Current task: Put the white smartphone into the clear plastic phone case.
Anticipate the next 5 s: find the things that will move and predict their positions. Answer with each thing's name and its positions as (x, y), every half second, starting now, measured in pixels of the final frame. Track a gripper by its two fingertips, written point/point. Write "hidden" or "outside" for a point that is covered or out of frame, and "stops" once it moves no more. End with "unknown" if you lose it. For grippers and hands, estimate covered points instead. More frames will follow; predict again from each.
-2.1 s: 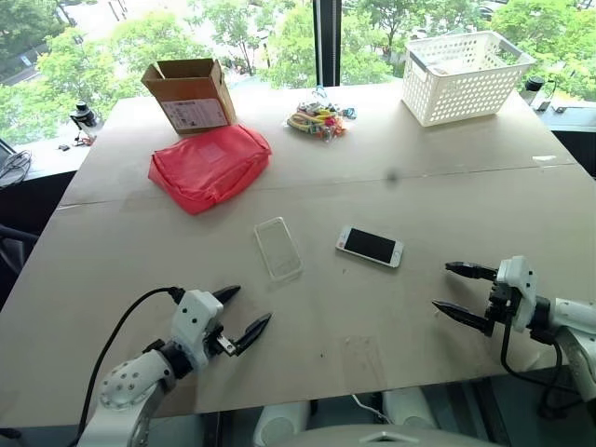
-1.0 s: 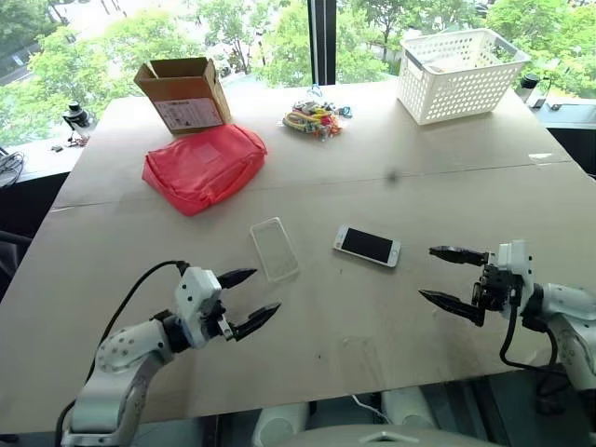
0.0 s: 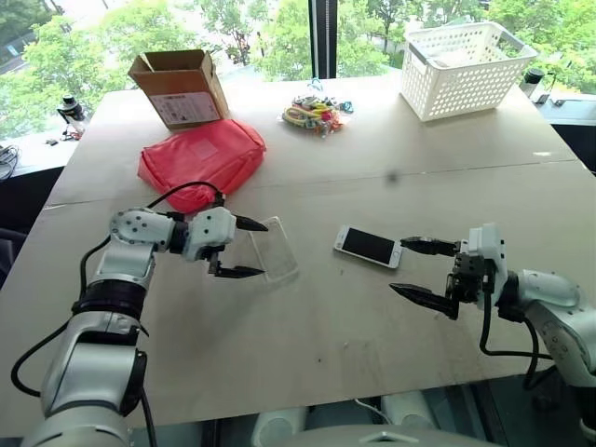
clear plastic phone case: (276, 249) (271, 248) (273, 249) (280, 247) (295, 243) (299, 242) (312, 238) (325, 235) (325, 236) (327, 234) (319, 237)
left gripper: (269, 229)/(264, 271) (278, 231)/(269, 262) (271, 241)/(266, 258) (266, 248)/(260, 264) (279, 245)/(273, 261) (286, 245)/(279, 261) (301, 238)/(296, 255) (312, 235)/(307, 251) (314, 239)/(308, 254) (322, 240)/(314, 255) (322, 255)/(320, 259)

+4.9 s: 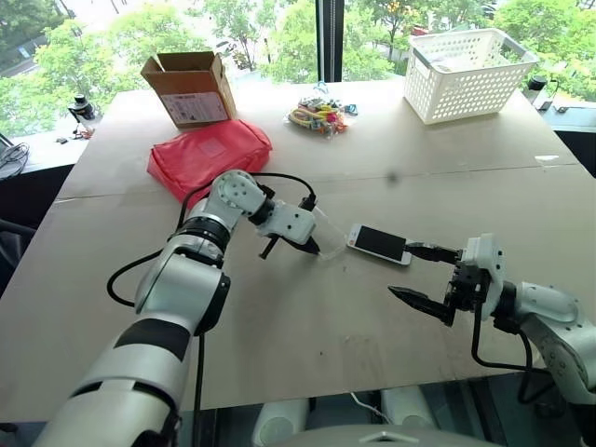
clear plastic phone case: (319, 233) (319, 253) (352, 291) (353, 295) stops
white smartphone: (379, 244) (375, 243) (375, 243) (375, 243) (375, 243) (377, 243) (377, 243) (376, 261) (378, 296) (380, 301) (380, 302)
left gripper: (320, 250)/(319, 254) (330, 271)/(328, 276) (379, 304)/(378, 308) (346, 270)/(353, 291) (313, 236)/(327, 274) (301, 232)/(317, 272) (304, 227)/(317, 257) (335, 227)/(334, 232) (352, 264)/(351, 269) (356, 296)/(354, 300) (358, 299)/(356, 304)
right gripper: (402, 247)/(387, 287) (413, 250)/(398, 291) (423, 259)/(409, 298) (406, 244)/(395, 281) (390, 230)/(382, 264) (387, 230)/(381, 262) (388, 232)/(382, 262) (386, 243)/(386, 280) (386, 275)/(389, 316) (387, 280)/(391, 321) (387, 281)/(391, 321)

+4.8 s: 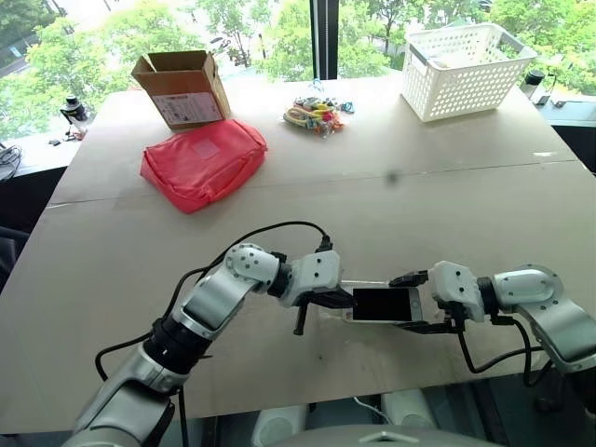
clear plastic phone case: (354, 300) (355, 299) (356, 298) (356, 298) (356, 298) (355, 297) (354, 296) (354, 282) (353, 261) (351, 254) (348, 255)
white smartphone: (382, 305) (378, 298) (378, 297) (378, 298) (380, 299) (371, 297) (359, 294) (354, 279) (353, 259) (352, 251) (348, 253)
left gripper: (357, 301)/(355, 305) (359, 297)/(357, 301) (359, 297)/(357, 301) (353, 272)/(352, 276) (317, 287)/(316, 291) (312, 291)/(311, 296) (316, 290)/(315, 295) (316, 275)/(315, 280) (311, 249)/(310, 253) (332, 248)/(331, 253) (344, 257)/(343, 262)
right gripper: (388, 283)/(392, 324) (386, 278)/(389, 317) (382, 269)/(383, 311) (420, 272)/(419, 309) (421, 291)/(421, 302) (409, 292)/(409, 297) (396, 289)/(396, 294) (394, 272)/(394, 277) (400, 252)/(400, 257) (389, 245)/(389, 250) (376, 249)/(376, 255)

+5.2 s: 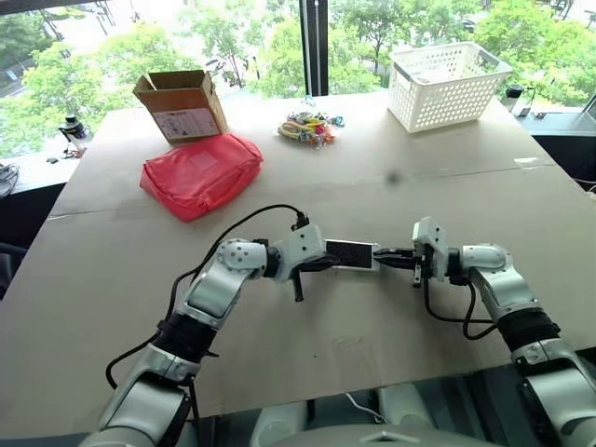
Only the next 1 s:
left gripper: (342, 259)/(340, 263) (341, 250)/(340, 254) (270, 245)/(286, 277)
right gripper: (372, 252)/(373, 258) (371, 250)/(369, 263) (440, 238)/(434, 273)

